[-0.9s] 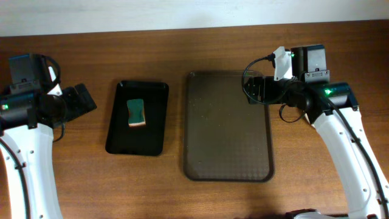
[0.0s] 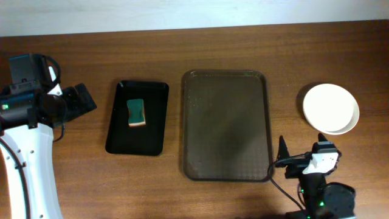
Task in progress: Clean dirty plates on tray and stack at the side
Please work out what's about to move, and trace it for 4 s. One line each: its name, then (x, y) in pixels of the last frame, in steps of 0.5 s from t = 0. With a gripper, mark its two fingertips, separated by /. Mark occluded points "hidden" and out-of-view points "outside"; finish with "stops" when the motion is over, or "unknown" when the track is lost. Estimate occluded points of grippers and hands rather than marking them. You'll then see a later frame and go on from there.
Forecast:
robot's left gripper: (54, 118)/(87, 101) (54, 118)/(87, 101) (43, 108)/(82, 91) (74, 141)/(109, 133) (90, 146)/(121, 139) stops
robot's right gripper: (281, 136)/(317, 134) (272, 133)/(304, 132) stops

